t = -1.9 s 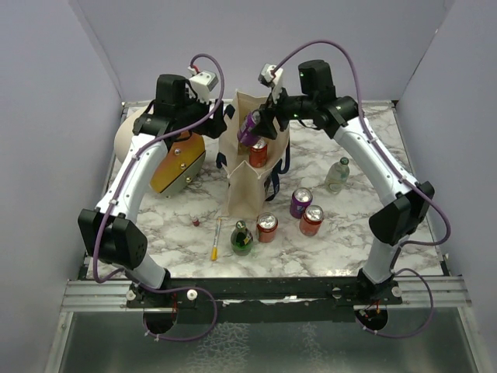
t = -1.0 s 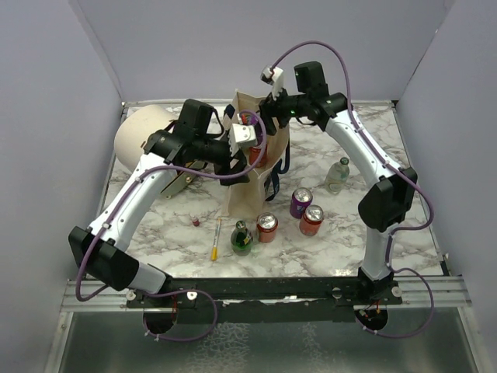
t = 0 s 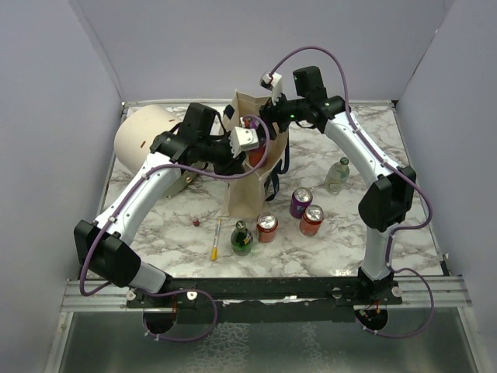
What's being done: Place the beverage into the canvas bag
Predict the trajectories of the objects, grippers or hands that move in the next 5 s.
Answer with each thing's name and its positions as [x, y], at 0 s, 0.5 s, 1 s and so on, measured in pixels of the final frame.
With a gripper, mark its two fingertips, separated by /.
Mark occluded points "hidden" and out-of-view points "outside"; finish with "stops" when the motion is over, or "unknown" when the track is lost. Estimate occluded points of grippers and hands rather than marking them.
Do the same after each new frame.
purple soda can: [254, 133] [255, 135] [253, 140] [247, 151] [242, 158] stops
robot's left gripper: [244, 166]/[245, 171] [246, 181]/[246, 182] [243, 190]/[243, 191] [242, 191]/[242, 192] [238, 193]/[238, 193] [236, 196]/[236, 196] [236, 195]/[236, 196] [236, 194]/[236, 195] stops
robot's right gripper: [253, 134]/[262, 122] [253, 135]/[262, 123] [253, 140]/[259, 126] [245, 154]/[249, 140] [241, 167]/[242, 152] [239, 162]/[241, 147] [239, 166]/[241, 151] [240, 168]/[240, 153] stops

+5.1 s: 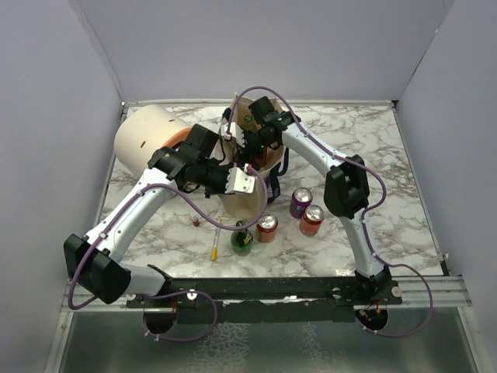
purple soda can: [301, 203] [301, 203] [301, 203] [301, 203] [301, 203] [301, 203] [301, 203] [301, 203] [300, 197] [298, 184] [286, 152]
robot's left gripper: [236, 191]/[236, 192] [236, 190]/[236, 191] [236, 190]/[236, 190] [236, 189]/[236, 190] [239, 187]/[239, 188] [244, 179]/[243, 190] [246, 175]/[245, 189] [246, 175]/[245, 190] [246, 175]/[246, 190] [245, 180]/[243, 192] [255, 170]/[253, 183]
robot's right gripper: [240, 172]/[238, 153] [237, 171]/[236, 150] [239, 156]/[241, 136] [247, 131]/[253, 112] [276, 117]/[289, 96] [322, 143]/[339, 128] [304, 197]/[312, 175] [297, 204]/[304, 182] [296, 203]/[300, 187] [292, 188]/[299, 173] [296, 146]/[308, 128]

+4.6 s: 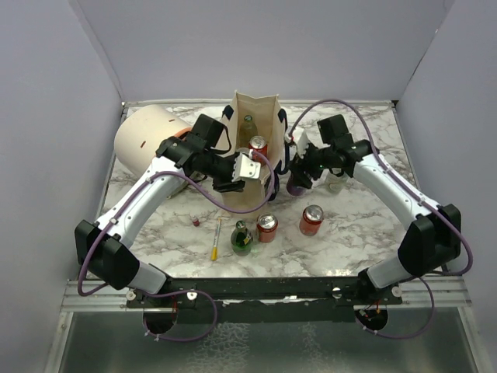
purple soda can: [297, 181] [283, 144] [266, 123] [252, 151] [249, 161] [248, 168] [250, 173] stops
robot's left gripper: [246, 179]/[244, 191] [257, 172]/[256, 181] [260, 186]/[259, 187] [257, 198]/[256, 199] [254, 199]/[254, 200] [252, 196]/[252, 197] [252, 196]/[252, 197] [251, 196]/[251, 197] [251, 196]/[251, 197] [249, 198]/[249, 199] [248, 199]/[248, 200]
robot's right gripper: [293, 182]/[300, 166] [296, 136]/[308, 118] [262, 124]/[269, 107] [250, 150]/[253, 134] [245, 169]/[246, 153] [248, 175]/[250, 160] [249, 180]/[251, 165] [248, 181]/[250, 166] [248, 183]/[250, 164] [247, 179]/[249, 157] [248, 162]/[253, 140]

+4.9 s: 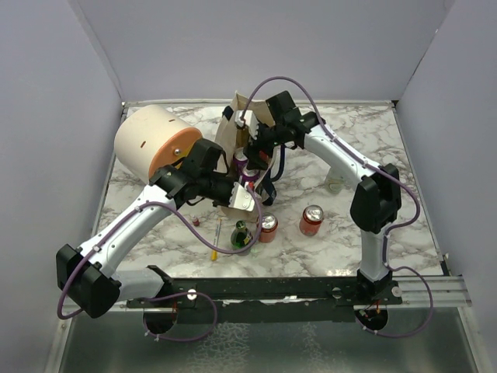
robot's left gripper: [248, 199]/[248, 200] [248, 199]/[248, 200] [249, 198]/[248, 200] [251, 195]/[251, 198] [252, 191]/[251, 197] [252, 185]/[250, 199] [252, 184]/[251, 199] stops
robot's right gripper: [247, 167]/[251, 146] [256, 135]/[264, 113] [298, 143]/[313, 125] [326, 143]/[346, 130] [315, 138]/[331, 125] [302, 167]/[312, 148] [311, 197]/[315, 173] [328, 165]/[344, 150] [337, 161]/[350, 153] [337, 164]/[348, 157] [338, 168]/[346, 163]

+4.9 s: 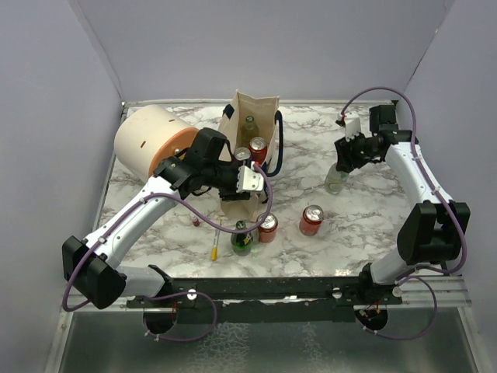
clear glass bottle: [337, 176] [337, 176] [337, 176] [318, 146] [296, 113] [263, 115] [261, 129] [262, 138] [263, 141] [263, 142] [265, 147]
robot's left gripper: [253, 180]/[252, 196] [253, 180]/[252, 196] [253, 180]/[252, 197] [253, 185]/[252, 195] [253, 192]/[252, 198] stops
robot's right gripper: [338, 168]/[346, 162] [338, 168]/[346, 163] [339, 167]/[345, 163] [340, 150]/[346, 146] [313, 91]/[319, 85] [268, 104]/[273, 96] [257, 119]/[260, 112] [261, 127]/[264, 121] [262, 129]/[265, 122] [262, 129]/[265, 122] [265, 135]/[268, 129]

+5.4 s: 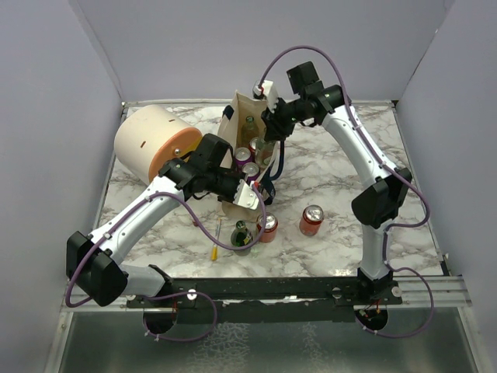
robot's left gripper: [252, 194]/[252, 196] [252, 192]/[252, 194] [254, 186]/[252, 196] [265, 154]/[266, 182] [282, 154]/[289, 175] [280, 155]/[287, 169] [286, 163]/[287, 164] stops
robot's right gripper: [265, 138]/[268, 131] [264, 142]/[266, 136] [262, 146]/[264, 140] [261, 147]/[263, 141] [262, 149]/[264, 143] [262, 149]/[264, 143] [262, 149]/[264, 143] [261, 151]/[263, 145] [259, 155]/[260, 149] [257, 157]/[258, 150] [254, 158]/[256, 152]

